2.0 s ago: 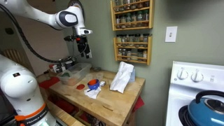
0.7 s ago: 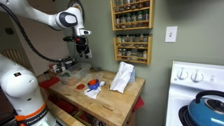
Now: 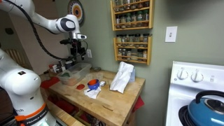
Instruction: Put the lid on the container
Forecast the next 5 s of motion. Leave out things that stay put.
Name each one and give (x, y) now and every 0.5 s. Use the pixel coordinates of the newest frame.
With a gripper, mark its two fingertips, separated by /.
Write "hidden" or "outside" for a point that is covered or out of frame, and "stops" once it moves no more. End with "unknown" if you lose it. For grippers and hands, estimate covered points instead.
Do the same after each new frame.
small clear plastic cup: (89, 77) (89, 77) (89, 77) (89, 77) (89, 77) (89, 77) (90, 73) (92, 71) (95, 70) (97, 70) (98, 73)
gripper: (83, 60)/(76, 60) (84, 60)/(77, 60) (88, 66)/(80, 66) (91, 72)/(83, 72) (94, 75)/(88, 74) (93, 76)/(91, 76) (92, 74)/(92, 74) (96, 64)/(95, 64) (97, 66)/(97, 66) (99, 68)/(99, 68) (100, 70)/(100, 70)

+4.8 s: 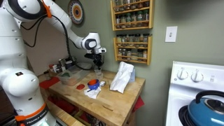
gripper: (100, 70)/(100, 70) (100, 72)/(99, 72) (99, 74)/(99, 74) (100, 74)/(99, 74) (100, 71)/(96, 70) (89, 74)/(86, 70) (81, 76)/(81, 71) (79, 78)/(82, 73) (79, 81)/(82, 76) (80, 85)/(85, 80) (79, 86)/(84, 81)

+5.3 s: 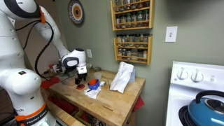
red round lid: (81, 87) (81, 87) (81, 87) (81, 86) (81, 86) (82, 86) (83, 83) (85, 79) (86, 74) (89, 72) (92, 70)
gripper: (79, 86)/(84, 81) (79, 87)/(85, 81) (78, 88)/(85, 83) (78, 88)/(84, 85) (79, 89)/(85, 85) (79, 88)/(85, 84) (81, 86)/(86, 82) (83, 80)/(87, 76) (84, 76)/(88, 73) (88, 71)/(89, 68) (95, 71)/(93, 69)

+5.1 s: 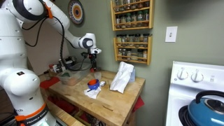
red round lid: (93, 70) (93, 70) (93, 69) (94, 71) (95, 71) (97, 72) stops
gripper: (95, 71)/(94, 69) (95, 71)/(94, 69) (96, 70)/(94, 68) (97, 71)/(94, 70) (99, 72)/(95, 71) stops

